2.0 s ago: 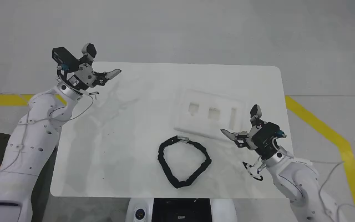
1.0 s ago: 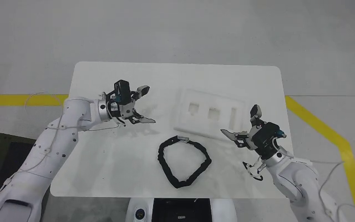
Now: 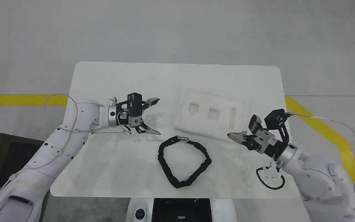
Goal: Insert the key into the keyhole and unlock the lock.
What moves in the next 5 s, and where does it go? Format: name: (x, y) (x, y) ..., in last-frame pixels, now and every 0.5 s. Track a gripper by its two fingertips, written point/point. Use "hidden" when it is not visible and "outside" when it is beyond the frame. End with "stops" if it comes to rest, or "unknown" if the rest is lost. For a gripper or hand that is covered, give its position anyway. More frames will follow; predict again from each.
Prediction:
small metal key: hidden (240, 134) (240, 134) (240, 134) (240, 134) (240, 134) (240, 133) (243, 132) (244, 131) (237, 131) (230, 135)
robot's right gripper: (227, 137)/(247, 119) (238, 136)/(249, 132) (235, 136)/(244, 135) (239, 132)/(249, 133) (236, 132)/(245, 132) (235, 132)/(241, 133) (238, 133)/(242, 133) (242, 132)/(242, 132) (247, 129)/(247, 129) (239, 130)/(240, 130) (232, 134)/(232, 134)

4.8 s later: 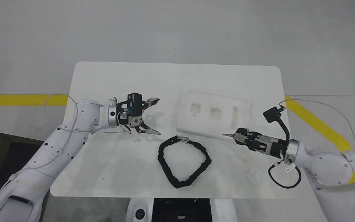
black chain lock: (184, 160) (184, 160) (184, 160) (184, 160) (184, 160) (184, 160) (184, 160) (184, 160) (184, 157) (181, 147) (181, 148)
small metal key: (230, 135) (229, 134) (229, 134) (229, 134) (229, 134) (229, 134) (229, 134) (229, 134) (229, 134) (225, 133) (204, 134)
robot's left gripper: (159, 99)/(160, 136) (170, 109)/(167, 146) (183, 128)/(173, 165) (182, 133)/(172, 166) (185, 134)/(176, 159) (186, 133)/(180, 153) (186, 134)/(181, 148) (185, 141)/(185, 142) (186, 131)/(186, 132) (181, 122)/(181, 123) (182, 124)/(182, 125)
robot's right gripper: (233, 135)/(233, 135) (231, 134)/(232, 133) (231, 134)/(232, 133) (231, 134)/(232, 133) (231, 134)/(232, 133) (231, 134)/(232, 133) (231, 134)/(232, 133) (231, 134)/(232, 133) (231, 134)/(232, 133) (227, 133)/(227, 133) (202, 136)/(202, 136)

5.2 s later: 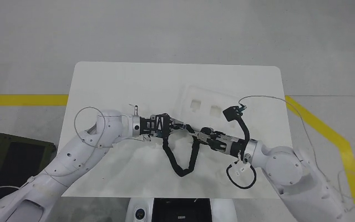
small metal key: (196, 135) (194, 128) (194, 128) (192, 128) (192, 128) (191, 128) (190, 128) (189, 128) (187, 127) (185, 126) (187, 131)
robot's right gripper: (197, 134)/(197, 134) (195, 127)/(196, 127) (196, 127)/(196, 127) (194, 128)/(194, 127) (194, 128)/(194, 128) (193, 129)/(194, 129) (191, 127)/(192, 127) (190, 127)/(191, 127) (188, 127)/(188, 127) (181, 129)/(196, 125) (188, 140)/(205, 120)

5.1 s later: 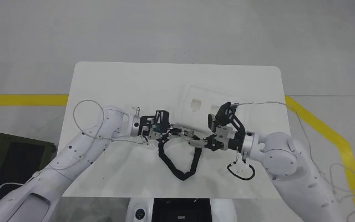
black chain lock: (180, 153) (181, 153) (180, 152) (179, 152) (179, 152) (179, 152) (179, 152) (178, 152) (178, 150) (176, 147) (171, 144)
small metal key: (187, 132) (190, 128) (188, 129) (188, 129) (188, 129) (188, 129) (188, 129) (188, 129) (187, 123) (177, 114) (162, 107)
robot's left gripper: (181, 133)/(181, 134) (183, 131)/(183, 132) (180, 132)/(180, 133) (180, 132)/(180, 133) (180, 132)/(180, 133) (180, 132)/(180, 133) (180, 132)/(180, 133) (180, 132)/(180, 133) (181, 128)/(181, 129) (169, 113)/(169, 114) (152, 112)/(152, 113)
robot's right gripper: (189, 145)/(204, 119) (188, 159)/(199, 122) (185, 156)/(199, 117) (183, 143)/(192, 119) (185, 133)/(188, 126) (186, 132)/(189, 126) (186, 131)/(189, 127) (184, 131)/(190, 125) (187, 136)/(204, 115) (212, 125)/(228, 105) (241, 111)/(266, 99)

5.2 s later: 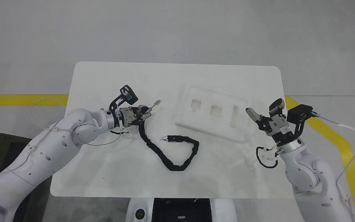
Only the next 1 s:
robot's left gripper: (149, 112)/(150, 113) (146, 113)/(151, 119) (136, 91)/(154, 115)

